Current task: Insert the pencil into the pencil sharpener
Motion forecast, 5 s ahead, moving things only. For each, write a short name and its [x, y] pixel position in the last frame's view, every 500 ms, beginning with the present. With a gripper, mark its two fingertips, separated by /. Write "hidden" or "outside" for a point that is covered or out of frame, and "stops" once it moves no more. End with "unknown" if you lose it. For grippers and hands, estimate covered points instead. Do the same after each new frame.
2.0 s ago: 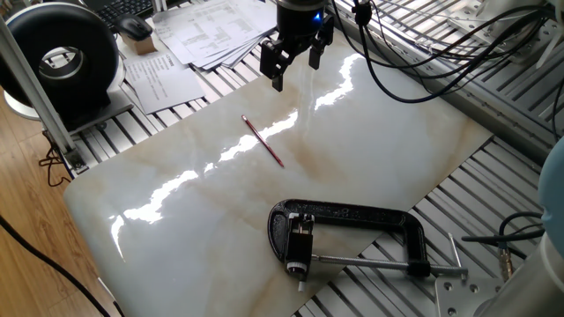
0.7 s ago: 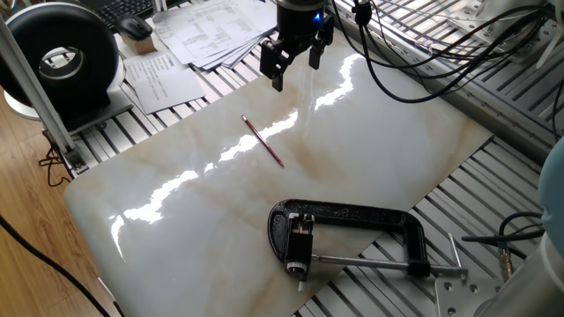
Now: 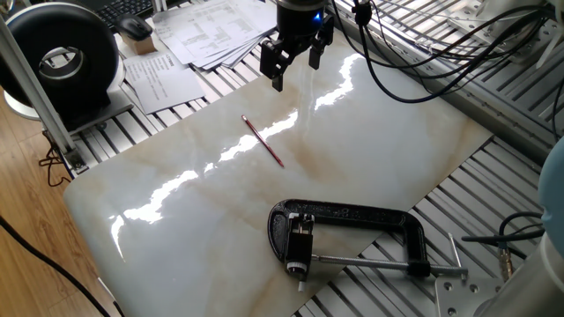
gripper: [278, 88]/[312, 69] [278, 88]/[312, 69] [288, 87]/[301, 80] [269, 100]/[282, 93] [260, 108]/[273, 101] [259, 114]/[272, 107] [261, 121]/[274, 114] [265, 127]/[278, 122] [261, 128]/[275, 123] [259, 131]/[273, 126] [256, 133]/[269, 128]

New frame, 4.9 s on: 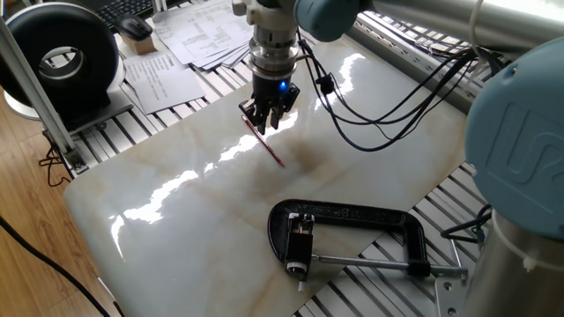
red pencil: [264, 141] [264, 141] [264, 141] [263, 141] [269, 136] [282, 129] [295, 128] [308, 133] [302, 145] [299, 156] [294, 158]
gripper: [259, 132]/[272, 127] [250, 135]/[263, 130] [249, 136]/[261, 131] [248, 138]/[260, 133] [256, 134]/[257, 133] [272, 124]/[272, 123] [283, 121]/[284, 120] [301, 126]/[301, 126] [298, 139]/[299, 139] [293, 146]/[294, 146] [289, 148]/[290, 148]

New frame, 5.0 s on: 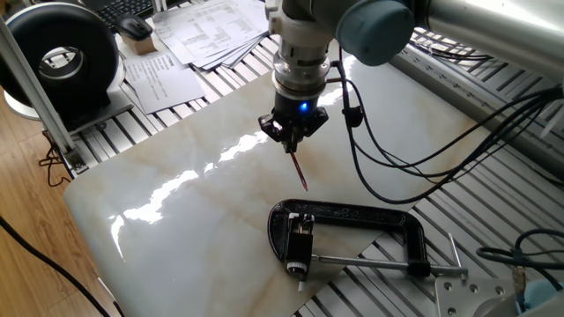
red pencil: [294, 158] [294, 159] [299, 156] [295, 155] [289, 156] [282, 157] [281, 160] [292, 161] [292, 165] [293, 169] [294, 173]
gripper: [288, 149]/[289, 149] [288, 151]/[289, 151] [293, 147]/[293, 147] [288, 147]/[289, 146] [281, 147]/[282, 147] [275, 151]/[276, 151] [277, 153]/[278, 153] [287, 153]/[288, 153] [292, 154]/[293, 154] [290, 160]/[290, 160] [288, 164]/[288, 164]

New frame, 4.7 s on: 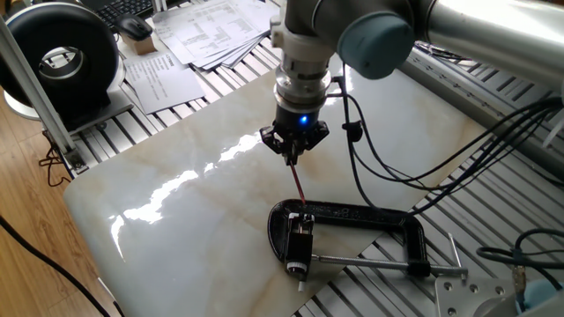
red pencil: [293, 171] [295, 174] [297, 178] [296, 180] [294, 182] [293, 183] [292, 184] [293, 183] stops
gripper: [289, 161]/[290, 161] [288, 165]/[288, 165] [291, 169]/[292, 169] stops

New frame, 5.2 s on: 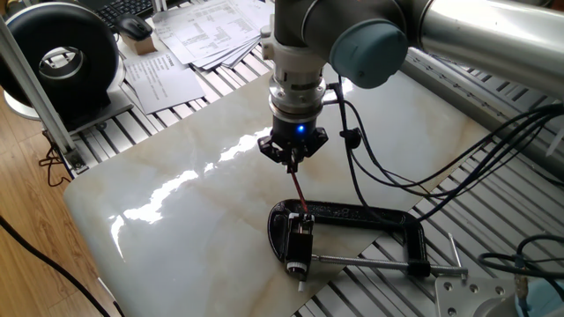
red pencil: [295, 178] [296, 167] [294, 158] [294, 148] [297, 137] [297, 129] [295, 125] [296, 126] [303, 136] [306, 148] [303, 151]
gripper: [291, 169]/[292, 169] [292, 163]/[292, 162] [286, 151]/[287, 151] [286, 146]/[286, 146] [288, 140]/[288, 139] [290, 132]/[289, 132] [288, 127]/[288, 126] [290, 130]/[290, 130] [294, 137]/[294, 136] [297, 145]/[297, 144] [294, 145]/[295, 145]

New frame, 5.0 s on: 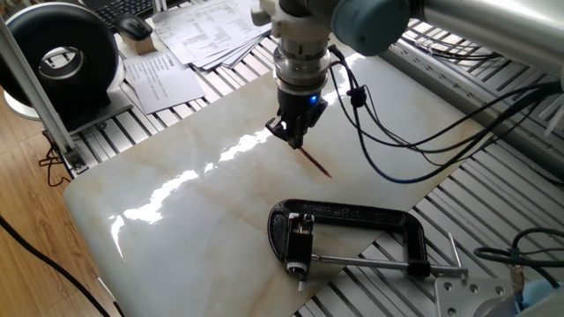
red pencil: [303, 151] [298, 156] [293, 161] [293, 162] [288, 162] [286, 159] [287, 156] [288, 154] [288, 154] [293, 153] [300, 153]
gripper: [295, 145]/[295, 145] [290, 150]/[291, 150] [289, 155]/[289, 155] [289, 156]/[290, 156] [286, 156]/[287, 155] [281, 153]/[282, 153] [285, 149]/[286, 149] [284, 147]/[284, 147] [286, 146]/[287, 146] [286, 146]/[286, 146] [295, 145]/[295, 145]

